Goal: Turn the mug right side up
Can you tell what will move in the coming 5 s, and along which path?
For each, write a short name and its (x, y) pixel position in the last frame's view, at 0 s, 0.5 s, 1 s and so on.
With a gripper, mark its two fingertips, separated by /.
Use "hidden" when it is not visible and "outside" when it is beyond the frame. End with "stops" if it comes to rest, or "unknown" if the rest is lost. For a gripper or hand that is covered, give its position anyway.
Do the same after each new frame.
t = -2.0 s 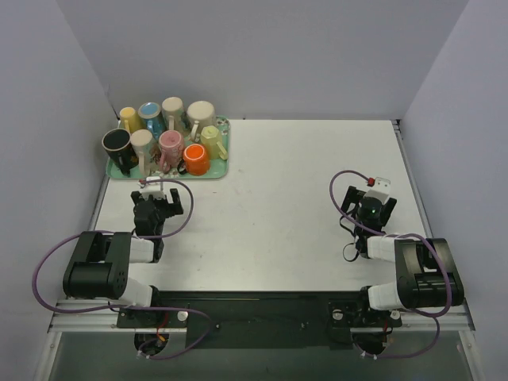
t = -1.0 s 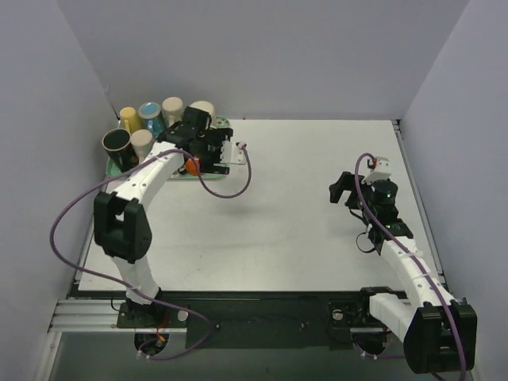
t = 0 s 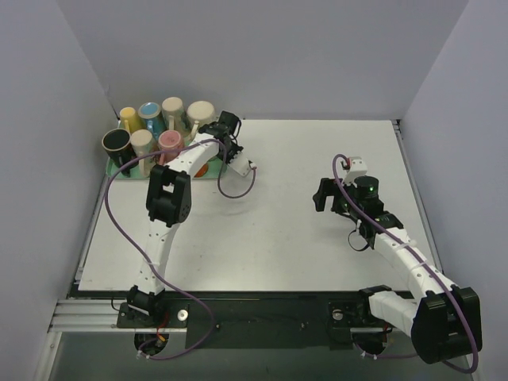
pale yellow-green mug: hidden (217, 148) (236, 149) (255, 169) (287, 176) (328, 185) (359, 192) stops
orange mug: (195, 160) (195, 160) (193, 162) (193, 162) (193, 162) (193, 162) (193, 162) (193, 162) (194, 162) (201, 150) (219, 133)
robot's left gripper: (222, 149)/(221, 150) (234, 142)/(233, 146) (238, 114)/(241, 118) (254, 150)/(255, 153) (253, 143)/(261, 156) (190, 141)/(210, 153) (170, 159)/(185, 167) (172, 161)/(184, 168) (179, 171)/(184, 174) (185, 168)/(188, 169) (218, 149)/(220, 150)
robot's right gripper: (314, 197)/(339, 195) (314, 192)/(340, 190) (271, 187)/(292, 176) (254, 187)/(269, 175) (253, 181)/(254, 181) (325, 197)/(327, 197) (344, 194)/(346, 194) (337, 191)/(352, 193) (327, 183)/(353, 184) (318, 185)/(345, 183) (246, 180)/(269, 171)

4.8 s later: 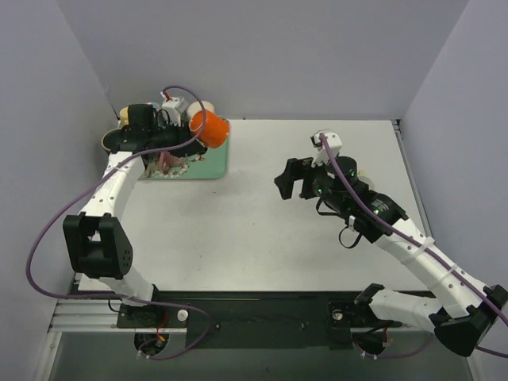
orange mug: (210, 129) (239, 142) (255, 145) (308, 162) (315, 183) (318, 190) (316, 189) (316, 189) (316, 189) hidden hidden
pink patterned mug: (171, 149) hidden hidden hidden (171, 149) (171, 149) (173, 149) (175, 149) (184, 142) (210, 124) (234, 133)
robot's left gripper: (202, 148)/(205, 149) (234, 165)/(236, 167) (240, 170)/(247, 181) (191, 164)/(210, 172) (160, 168)/(183, 174) (155, 175)/(176, 179) (155, 156)/(173, 161) (168, 161)/(171, 162) (176, 164)/(181, 164) (203, 142)/(205, 141) (231, 158)/(232, 159)
robot's right gripper: (275, 179)/(302, 173) (236, 167)/(256, 158) (245, 160)/(245, 159) (296, 171)/(297, 171) (302, 197)/(302, 197) (305, 194)/(308, 194) (297, 192)/(317, 190) (297, 193)/(324, 188) (295, 191)/(325, 186) (242, 177)/(266, 169) (229, 163)/(246, 157)

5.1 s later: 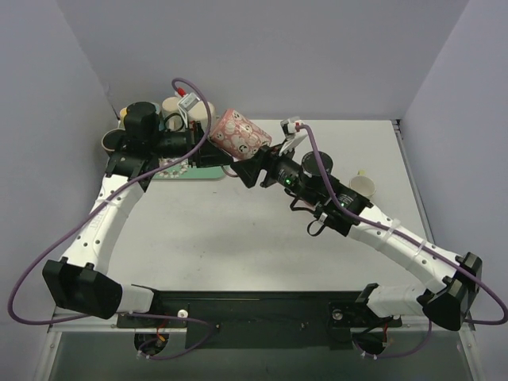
pink patterned mug: (240, 137) (248, 139) (255, 145) (270, 185) (279, 196) (285, 189) stops
cream mug with shell and coral print: hidden hidden (145, 150) (145, 150) (146, 150) (148, 150) (153, 150) (164, 151) (193, 126) (230, 132) (243, 140)
robot's left gripper: (233, 160)/(234, 160) (242, 165)/(243, 166) (245, 170)/(247, 170) (174, 156)/(195, 160) (143, 162)/(165, 165) (135, 164)/(155, 167) (142, 166)/(150, 167) (155, 169)/(159, 169) (184, 146)/(187, 145) (224, 159)/(225, 160) (227, 165)/(231, 165)
robot's right gripper: (233, 163)/(248, 157) (243, 156)/(259, 150) (248, 156)/(249, 155) (259, 181)/(260, 180) (265, 192)/(266, 192) (266, 190)/(278, 186) (257, 189)/(278, 178) (261, 193)/(286, 181) (242, 173)/(269, 162) (226, 152)/(249, 146) (232, 150)/(234, 150)

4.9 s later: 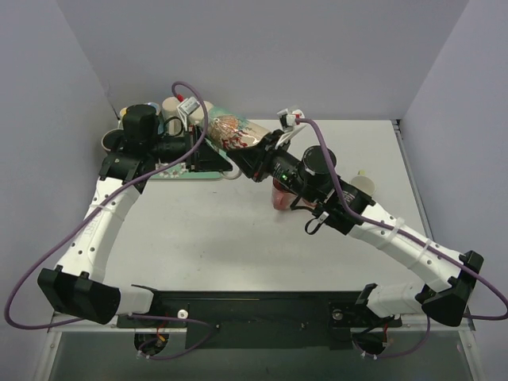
cream mug with shell and coral print: (238, 134) (278, 184) (305, 220) (283, 228) stops
black skull mug with red interior: (120, 148) (120, 148) (120, 148) hidden (120, 148) (124, 148) (128, 149) (140, 151) (176, 146) (222, 140) (231, 135)
robot's left gripper: (231, 167)/(233, 167) (163, 152)/(181, 151) (143, 157)/(167, 161) (132, 167)/(156, 170) (115, 171)/(139, 170) (110, 163)/(129, 163) (121, 161)/(123, 161) (124, 171)/(128, 170) (167, 158)/(171, 158) (203, 150)/(205, 149) (215, 154)/(217, 153)
robot's right gripper: (230, 150)/(231, 149) (262, 177)/(263, 177) (296, 218)/(297, 218) (269, 232)/(270, 232) (258, 235)/(279, 224) (263, 222)/(288, 209) (266, 222)/(292, 209) (267, 221)/(293, 208) (248, 203)/(274, 191) (231, 172)/(252, 173) (221, 142)/(235, 145)

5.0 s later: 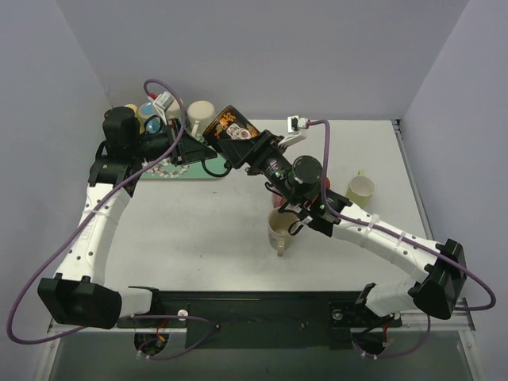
black skull mug with red interior: (232, 135) (246, 155) (329, 197) (326, 222) (322, 227) stops
cream floral mug with green interior: (202, 120) (202, 120) (202, 120) (202, 120) (202, 120) (202, 120) (202, 120) (206, 119) (223, 112) (247, 117) (256, 127)
robot's left gripper: (216, 154)/(217, 153) (190, 153)/(203, 153) (153, 151)/(178, 156) (151, 160)/(175, 164) (150, 162)/(175, 166) (174, 149)/(195, 154) (186, 125)/(200, 128) (196, 133)/(200, 134) (209, 131)/(213, 130) (231, 136)/(233, 136) (237, 149)/(239, 149)
robot's right gripper: (221, 140)/(232, 143) (234, 156)/(235, 156) (309, 196)/(310, 196) (313, 235)/(314, 235) (307, 233)/(308, 232) (304, 229)/(317, 226) (312, 218)/(336, 215) (319, 217)/(343, 216) (301, 193)/(323, 192) (252, 150)/(266, 153) (245, 135)/(246, 135)

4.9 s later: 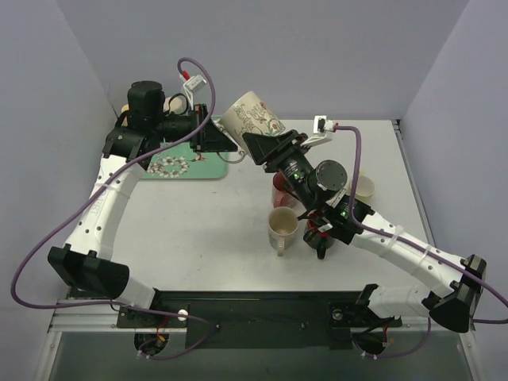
cream floral mug with green interior: (252, 122) (288, 159) (374, 232) (368, 237) stops
cream seahorse mug: (175, 116) (175, 116) (175, 116) (175, 116) (175, 116) (175, 116) (178, 117) (197, 127) (227, 99) (252, 120) (262, 132)
robot's left gripper: (237, 148)/(238, 147) (211, 143)/(226, 147) (179, 148)/(201, 155) (174, 147)/(198, 156) (162, 151)/(185, 158) (165, 127)/(182, 132) (172, 128)/(176, 129) (185, 140)/(189, 141) (213, 115)/(216, 116) (239, 144)/(241, 146) (248, 146)/(250, 147)
robot's right gripper: (245, 134)/(249, 135) (278, 156)/(279, 156) (364, 221)/(364, 221) (353, 227)/(353, 227) (353, 227)/(357, 228) (356, 213)/(383, 222) (360, 213)/(389, 222) (348, 202)/(380, 206) (255, 184)/(277, 175) (250, 147)/(269, 140) (249, 137)/(250, 137)

